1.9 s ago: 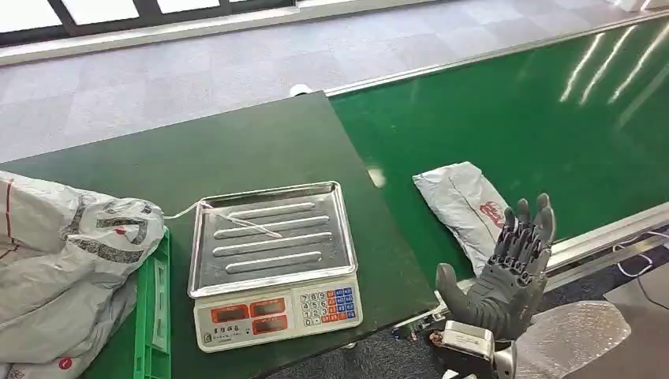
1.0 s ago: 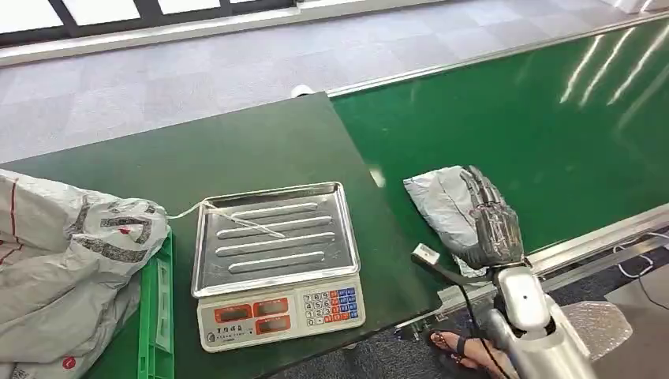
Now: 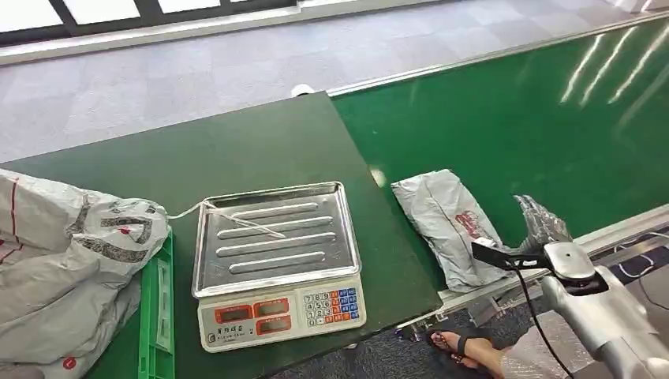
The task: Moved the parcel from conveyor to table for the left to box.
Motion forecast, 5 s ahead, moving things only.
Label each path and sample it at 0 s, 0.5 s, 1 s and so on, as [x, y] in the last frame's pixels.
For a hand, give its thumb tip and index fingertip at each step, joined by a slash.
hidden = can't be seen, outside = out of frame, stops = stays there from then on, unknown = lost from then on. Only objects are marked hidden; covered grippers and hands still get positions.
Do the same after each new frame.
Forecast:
grey parcel with red print: [447, 228] [441, 230] [435, 232] [433, 232] [428, 232] [424, 236] [421, 239] [418, 242] [415, 233] [417, 186] [440, 155]
large white bag with black print: [57, 267] [57, 267] [57, 267] [57, 267] [51, 272] [49, 278] [47, 284] [46, 287] [46, 287] [47, 285] [49, 282]
left robot hand: outside outside outside [75, 375]/[23, 335] [82, 351]/[31, 292] [93, 336]/[44, 277] [104, 322]/[56, 262] [110, 316]/[63, 256] [109, 318]/[64, 258] [102, 332]/[56, 274] [102, 336]/[55, 280]
right robot hand: [495, 248]/[515, 197] [479, 262]/[493, 217] [460, 257]/[475, 204] [439, 265]/[443, 221] [431, 272]/[438, 228] [427, 274]/[435, 236] [423, 276]/[432, 244] [421, 276]/[431, 252] [423, 271]/[434, 250] [431, 248]/[445, 214] [450, 240]/[471, 197]

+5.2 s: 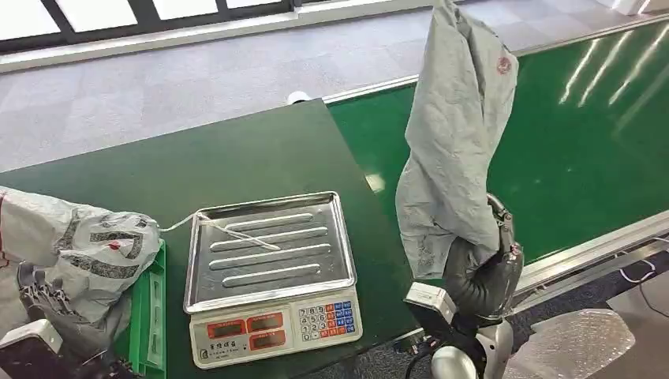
grey parcel with red print: [456, 147] [395, 147] [254, 201] [246, 232] [251, 262] [253, 263] [254, 263] [255, 262] [255, 261] [254, 260] [246, 257]
left robot hand: [104, 335]/[57, 280] [117, 327]/[73, 272] [128, 319]/[87, 264] [119, 348]/[76, 289] [111, 358]/[66, 299] [107, 334]/[62, 273] [148, 304]/[111, 233] [228, 304]/[205, 225] [242, 305]/[234, 243] [257, 305]/[262, 262] [258, 301]/[267, 265]
right robot hand: [460, 241]/[485, 196] [413, 223]/[428, 180] [302, 251]/[307, 215] [289, 267]/[304, 229] [278, 283]/[307, 217] [316, 276]/[348, 211] [348, 277]/[400, 211] [363, 270]/[416, 211] [362, 266]/[412, 208] [361, 263]/[409, 205] [359, 262]/[406, 204]

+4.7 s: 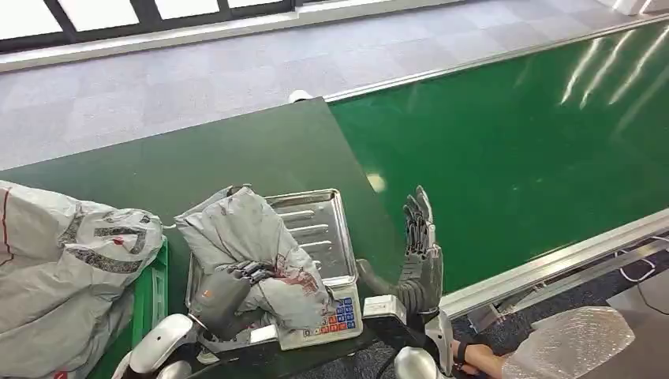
grey parcel with red print: [254, 260] [241, 255] [228, 251] [216, 243] [205, 232] [169, 218] [99, 215] [68, 232] [57, 239] hidden hidden
large white bag with black print: [55, 276] [49, 277] [42, 278] [33, 278] [21, 276] [5, 278] [16, 288] [31, 293] [37, 293] stops
left robot hand: [263, 306]/[274, 269] [254, 298]/[262, 262] [244, 291]/[249, 255] [231, 285]/[236, 248] [216, 281]/[222, 242] [184, 277]/[182, 233] [134, 274]/[121, 227] [73, 291]/[54, 242] [57, 298]/[27, 251] outside outside

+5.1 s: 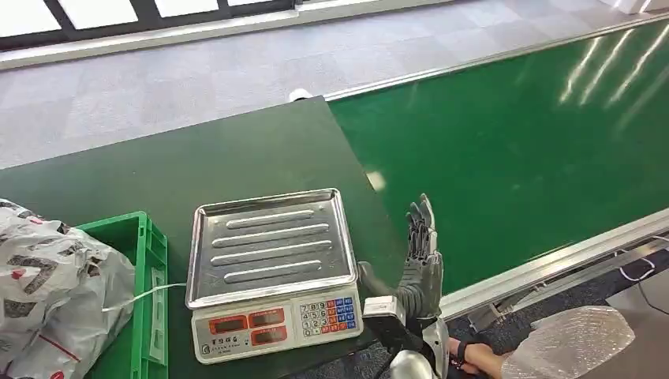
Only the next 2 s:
grey parcel with red print: hidden hidden [16, 206] [20, 231] [23, 257]
left robot hand: outside outside [22, 245]/[4, 218] [30, 267]/[11, 235] [38, 288]/[19, 251]
right robot hand: [363, 264]/[410, 211] [360, 264]/[407, 212] [359, 265]/[404, 213] [359, 270]/[403, 218] [359, 275]/[401, 222]

